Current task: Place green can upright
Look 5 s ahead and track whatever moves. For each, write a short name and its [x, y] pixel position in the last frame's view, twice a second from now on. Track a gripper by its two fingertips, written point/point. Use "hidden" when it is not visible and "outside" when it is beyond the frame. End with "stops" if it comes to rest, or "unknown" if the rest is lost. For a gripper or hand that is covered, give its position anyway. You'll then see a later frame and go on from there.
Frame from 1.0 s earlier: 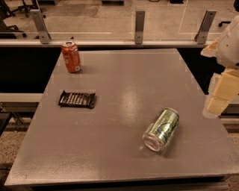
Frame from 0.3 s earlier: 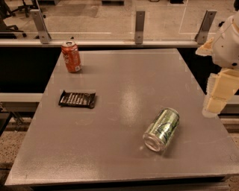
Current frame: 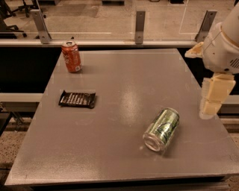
green can: [161, 129] [161, 129] [161, 129] [161, 129] [161, 129] [161, 129] [161, 129] [159, 125] [157, 113] [155, 104] [154, 101]
robot gripper: [185, 56]/[205, 118] [169, 65]/[201, 126] [155, 75]/[200, 130] [143, 87]/[200, 132] [140, 97]/[202, 135] [142, 107]/[199, 137] [149, 117]/[182, 135] [150, 114]/[175, 129] [148, 101]/[172, 118] [145, 90]/[171, 106] [144, 87]/[169, 101]

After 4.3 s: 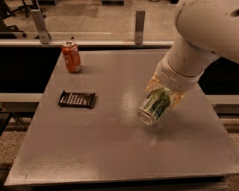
green can: [155, 105] [154, 102] [153, 98] [151, 94] [148, 89] [144, 84] [141, 81] [140, 80] [142, 82] [145, 86] [146, 88]
robot gripper: [146, 91]/[171, 108] [144, 88]/[169, 103] [142, 84]/[168, 97] [140, 81]/[164, 91] [136, 77]/[154, 82] [131, 73]/[144, 74] [130, 71]/[140, 69] [129, 70]/[140, 67] [131, 75]/[144, 69] [134, 82]/[150, 72] [135, 87]/[152, 75]

